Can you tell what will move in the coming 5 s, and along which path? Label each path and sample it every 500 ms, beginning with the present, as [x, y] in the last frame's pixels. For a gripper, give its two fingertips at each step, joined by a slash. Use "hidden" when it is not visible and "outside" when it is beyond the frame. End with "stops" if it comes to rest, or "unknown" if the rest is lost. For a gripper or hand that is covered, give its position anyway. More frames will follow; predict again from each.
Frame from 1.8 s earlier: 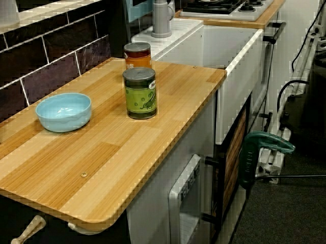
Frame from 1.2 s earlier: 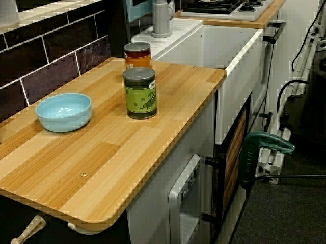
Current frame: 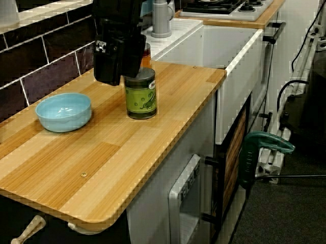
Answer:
green can: [140, 94] [144, 89] [148, 85] [147, 81] [147, 81] [147, 81] [147, 81] [155, 78] [162, 75] [169, 72] [173, 71]
black robot gripper: [107, 83]/[128, 76] [121, 85]/[142, 78] [135, 87]/[155, 79] [151, 78]/[169, 69] [145, 74]/[168, 65] [128, 78]/[159, 72] [111, 83]/[151, 79] [126, 80]/[164, 75] [142, 78]/[177, 71] [155, 75]/[189, 67] [162, 72]/[195, 64]

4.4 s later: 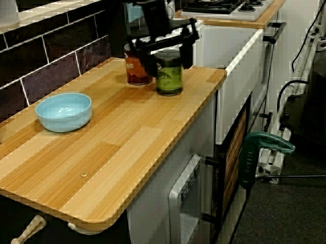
green can: [169, 73] [173, 71] [177, 70] [181, 68] stops
black robot gripper: [154, 76]/[188, 68] [161, 73]/[194, 65] [168, 70]/[200, 61] [174, 67]/[207, 58] [177, 64]/[208, 57] [179, 61]/[207, 57] [181, 58]/[207, 57] [180, 55]/[207, 53] [180, 52]/[208, 48] [175, 59]/[206, 57] [171, 65]/[203, 65]

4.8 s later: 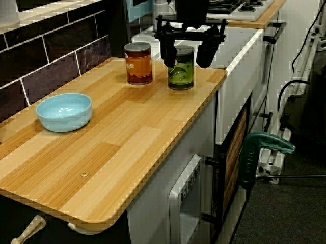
green can: [181, 68] [182, 66] [183, 63] [184, 62] [184, 61] [184, 61] [185, 59] [187, 54] [190, 49] [191, 52] [192, 56]
black robot gripper: [170, 67]/[203, 68] [171, 63]/[203, 62] [172, 59]/[202, 57] [174, 53]/[202, 50] [176, 47]/[202, 41] [181, 52]/[208, 47] [186, 54]/[213, 49] [190, 51]/[216, 45] [194, 48]/[220, 41] [196, 38]/[221, 30] [199, 28]/[223, 18]

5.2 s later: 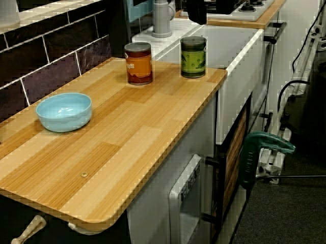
green can: [193, 57] [193, 57] [192, 57] [190, 56] [192, 49] hidden hidden hidden hidden hidden hidden
black robot gripper: [200, 24]/[224, 14] [192, 52]/[217, 46] [187, 67]/[212, 62] [186, 60]/[211, 56] [191, 48]/[214, 42] [185, 40]/[208, 36] [180, 33]/[202, 30] [167, 28]/[188, 27] [149, 25]/[169, 27] [136, 26]/[155, 29] [125, 30]/[145, 33]

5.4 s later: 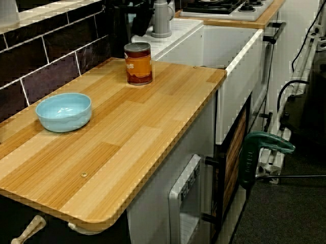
orange can: [139, 64] [139, 64] [142, 66] [150, 69] [155, 71] [155, 71] [155, 71] [155, 71] [155, 71] [155, 71] [159, 68]
black robot gripper: [117, 34]/[137, 36] [118, 45]/[138, 46] [122, 52]/[143, 53] [131, 53]/[152, 52] [137, 51]/[161, 49] [138, 48]/[167, 45] [132, 50]/[167, 48] [127, 60]/[164, 60] [127, 67]/[164, 67] [128, 75]/[164, 75] [138, 74]/[172, 73]

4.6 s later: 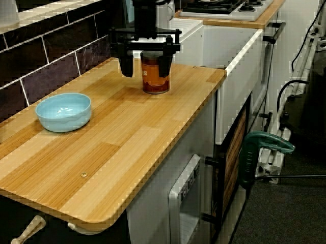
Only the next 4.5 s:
orange can: [155, 71] [160, 67] [165, 64] [168, 63] [171, 61] [173, 60] [173, 60] [174, 60] [178, 55] [181, 51]
black robot gripper: [128, 77]/[164, 77] [140, 73]/[174, 73] [146, 71]/[179, 70] [146, 71]/[179, 69] [145, 71]/[178, 68] [147, 70]/[174, 65] [151, 68]/[167, 61] [157, 65]/[165, 57] [170, 58]/[176, 51] [180, 53]/[184, 46]

